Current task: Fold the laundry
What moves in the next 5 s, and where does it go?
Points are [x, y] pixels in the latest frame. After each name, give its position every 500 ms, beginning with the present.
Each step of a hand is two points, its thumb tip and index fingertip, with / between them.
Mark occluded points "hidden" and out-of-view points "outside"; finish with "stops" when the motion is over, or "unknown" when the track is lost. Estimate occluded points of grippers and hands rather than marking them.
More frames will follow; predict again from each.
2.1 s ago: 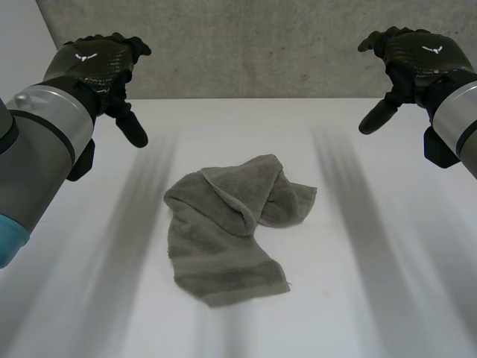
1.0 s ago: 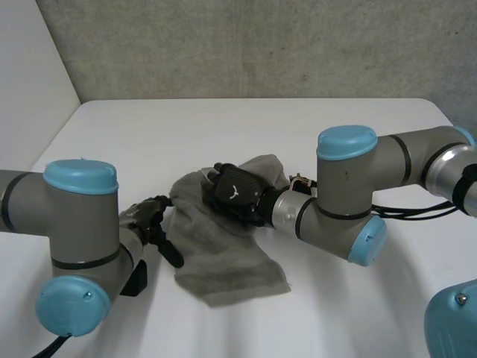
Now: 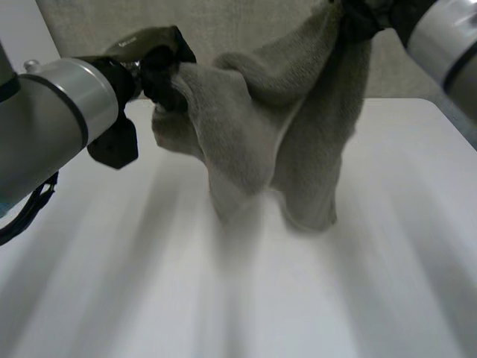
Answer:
gray towel: [272, 116] [287, 250] [287, 257] [288, 259] [288, 260] [285, 259] [283, 257] [280, 216] [263, 78] [256, 196] [253, 196]
left hand: [181, 107]/[192, 66] [186, 185]/[198, 155] [159, 184]/[165, 127] [208, 233]/[223, 159] [211, 250]/[224, 173] [177, 244]/[187, 177] [152, 243]/[165, 192] [159, 240]/[172, 201] outside [142, 228]/[154, 200] [120, 219]/[131, 192]
right hand: [352, 34]/[339, 6] [313, 158]/[289, 138] [309, 160]/[288, 137] [315, 175]/[294, 149] [320, 185]/[300, 157] [322, 188]/[302, 160] [322, 192]/[302, 163] [320, 194]/[301, 165] outside [327, 244]/[305, 214] [357, 230]/[324, 173]

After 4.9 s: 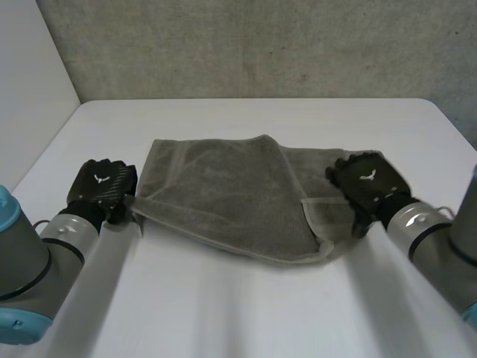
gray towel: [253, 196] [253, 196] [253, 196] [253, 196] [258, 196] [265, 197] [269, 198] stops
left hand: [121, 219]/[132, 192] [116, 219]/[125, 192] [115, 221]/[125, 195] [115, 222]/[124, 195] [114, 223]/[126, 193] [114, 228]/[131, 187] [123, 232]/[143, 184] [137, 235]/[159, 185] [152, 239]/[176, 185] [171, 235]/[191, 181] [159, 226]/[172, 178]
right hand: [358, 234]/[329, 174] [352, 214]/[306, 170] [312, 221]/[287, 203] [318, 213]/[297, 195] [356, 208]/[337, 189] [403, 232]/[383, 209] [423, 242]/[403, 218] [424, 242]/[406, 218] stops

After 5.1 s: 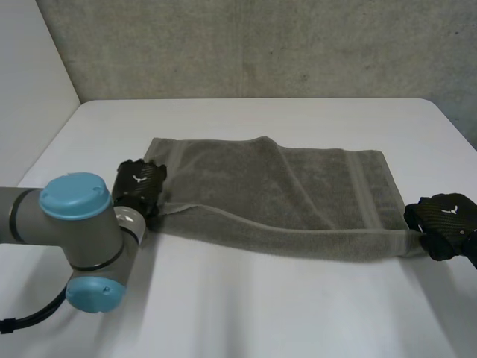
gray towel: [270, 198] [270, 198] [266, 205] [262, 212] [262, 202] [258, 200] [257, 201] [257, 201] [257, 201] [257, 201] [261, 201]
left hand: [153, 224]/[163, 177] [125, 236]/[139, 196] [99, 241]/[120, 199] [74, 245]/[103, 200] [120, 191]/[132, 162] [134, 180]/[149, 143] [120, 171]/[131, 106] [121, 194]/[127, 122] [122, 200]/[128, 128] stops
right hand: [426, 243]/[408, 219] [425, 244]/[408, 220] [437, 237]/[417, 215] [452, 229]/[428, 209] [405, 178]/[387, 154] [383, 178]/[362, 136] [390, 179]/[367, 119] [399, 230]/[380, 188] [400, 236]/[382, 199] [400, 234]/[382, 199] [413, 220]/[401, 199]

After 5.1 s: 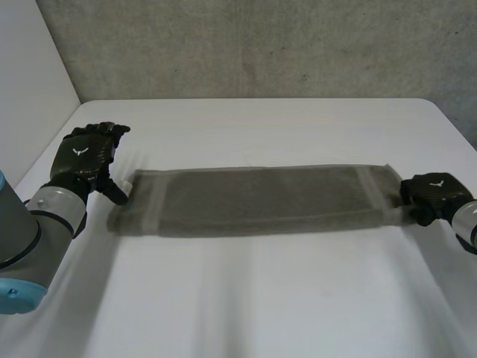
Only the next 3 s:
gray towel: [262, 201] [298, 209] [255, 207] [254, 207] [259, 208] [267, 210] [280, 213]
left hand: [124, 201]/[129, 129] [124, 201]/[129, 129] [126, 204]/[131, 132] [130, 207]/[136, 135] [150, 203]/[159, 129] [174, 198]/[186, 122] [175, 188]/[187, 109]
right hand: [416, 217]/[405, 199] [417, 166]/[403, 138] [186, 233]/[167, 214] [227, 228]/[186, 187] [285, 228]/[253, 191] [349, 230]/[331, 201] [370, 228]/[352, 199]

